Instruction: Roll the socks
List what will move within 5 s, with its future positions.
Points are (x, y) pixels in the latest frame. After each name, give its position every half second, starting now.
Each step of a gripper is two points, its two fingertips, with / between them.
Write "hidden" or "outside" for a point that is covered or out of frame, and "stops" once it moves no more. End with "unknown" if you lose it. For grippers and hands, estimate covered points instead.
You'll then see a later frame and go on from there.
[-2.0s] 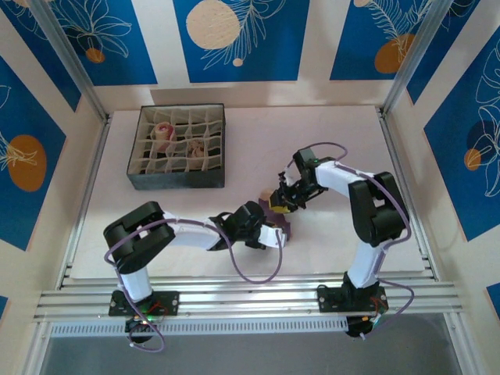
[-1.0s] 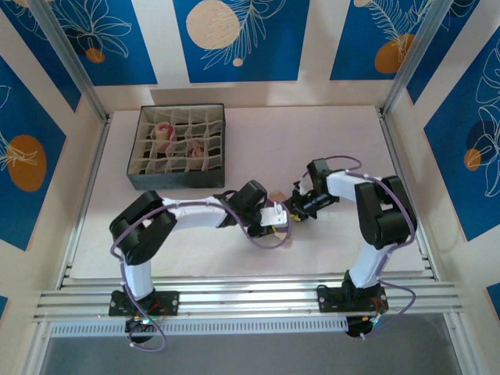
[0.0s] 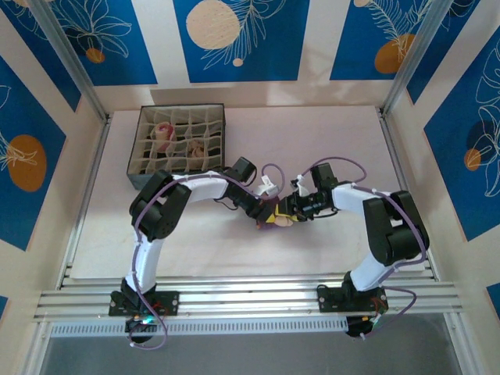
purple and beige socks: (273, 213) (270, 211) (268, 210) (267, 209) (268, 206) (269, 202) (267, 201) (269, 209) (271, 218) stops
robot's left gripper: (271, 219)/(272, 220) (265, 216)/(267, 219) (259, 206)/(261, 214) (266, 216)/(266, 227) (268, 219)/(268, 219) (269, 209)/(269, 210) (266, 203)/(266, 203) (268, 207)/(268, 207) (273, 223)/(275, 227) (262, 219)/(262, 225) (269, 228)/(268, 239)
robot's right gripper: (276, 213)/(282, 216) (274, 214)/(274, 215) (273, 215)/(273, 215) (272, 215)/(273, 215) (272, 213)/(279, 216) (283, 203)/(292, 206) (273, 198)/(282, 201) (273, 202)/(276, 203) (281, 222)/(283, 223) stops

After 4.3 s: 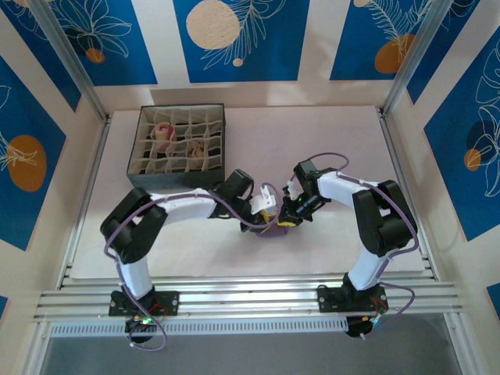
purple and beige socks: (272, 223) (272, 221) (272, 218) (271, 214) (270, 208) (270, 211) (273, 225) (274, 229) (274, 231) (270, 231) (265, 230)
robot's left gripper: (267, 221)/(268, 226) (267, 226)/(266, 236) (271, 227)/(271, 232) (266, 218)/(266, 218) (266, 208)/(266, 208) (266, 208)/(267, 211) (259, 209)/(260, 221) (270, 220)/(270, 236) (265, 229)/(267, 245) (269, 237)/(269, 237) (259, 232)/(260, 233)
robot's right gripper: (280, 225)/(281, 225) (279, 225)/(281, 225) (279, 225)/(282, 225) (280, 210)/(291, 214) (277, 205)/(288, 209) (272, 204)/(275, 205) (276, 220)/(278, 221) (277, 224)/(279, 225) (277, 225)/(279, 226) (274, 225)/(285, 228) (286, 193)/(299, 187)

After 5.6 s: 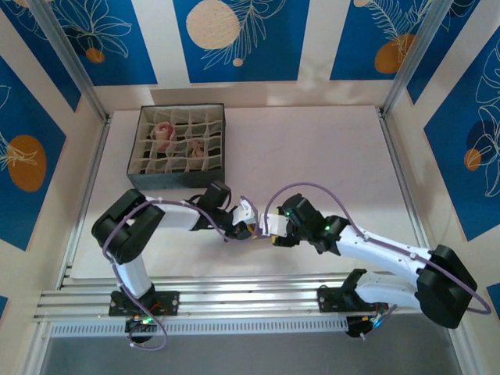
purple and beige socks: (259, 230) (257, 228) (250, 212) (242, 185) (236, 190) (233, 196) (222, 181) (208, 160) (207, 154) (210, 151) (212, 148)
grey divided organizer box: (178, 147) (178, 147) (178, 147) (178, 147) (178, 147) (178, 147) (178, 147) (178, 147) (192, 152) (209, 159) (227, 166)
robot's left gripper: (255, 232)/(255, 234) (254, 232)/(254, 233) (249, 227)/(250, 230) (227, 177)/(235, 192) (222, 178)/(231, 208) (233, 196)/(232, 206) (222, 174)/(223, 176) (199, 148)/(201, 149) (255, 168)/(256, 169) (257, 165)/(258, 166) (218, 143)/(219, 144)
robot's right gripper: (275, 234)/(277, 215) (270, 239)/(270, 221) (262, 227)/(262, 225) (249, 198)/(251, 194) (237, 205)/(238, 202) (234, 216)/(233, 213) (242, 192)/(246, 182) (258, 173)/(270, 170) (279, 178)/(292, 180) (275, 171)/(287, 174) (257, 159)/(269, 161)

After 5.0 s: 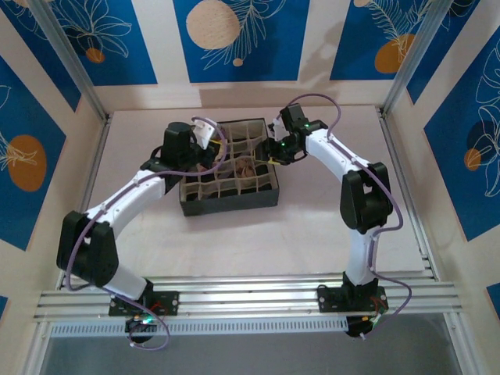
purple and beige socks: (212, 148) (235, 140) (244, 134) (247, 135) (248, 140) (247, 144) stops
robot's left gripper: (217, 143)/(219, 144) (237, 140)/(238, 141) (244, 136)/(245, 137) (246, 135)/(247, 136) (248, 141)/(249, 141) (245, 149)/(245, 150) (242, 145)/(248, 149) (237, 139)/(253, 150) (225, 112)/(245, 127) (166, 148)/(195, 157) (137, 204)/(167, 205)
robot's right gripper: (257, 159)/(269, 161) (259, 158)/(270, 159) (264, 157)/(275, 159) (267, 153)/(278, 155) (276, 157)/(287, 159) (277, 166)/(285, 168) (277, 166)/(285, 168) (282, 162)/(292, 164) (301, 155)/(315, 157) (319, 169)/(343, 170) (330, 188)/(357, 192)

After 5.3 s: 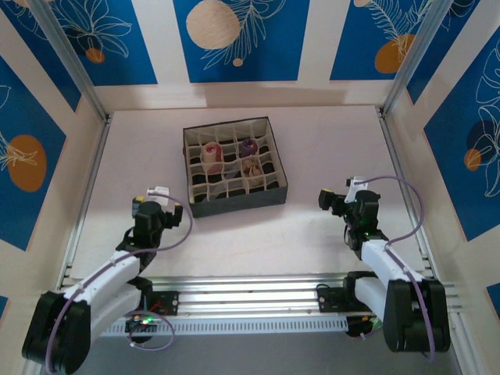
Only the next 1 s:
robot's left gripper: (145, 199)/(174, 202) (158, 184)/(185, 190) (150, 180)/(177, 183)
robot's right gripper: (326, 191)/(352, 193) (327, 179)/(351, 181) (313, 174)/(336, 172)

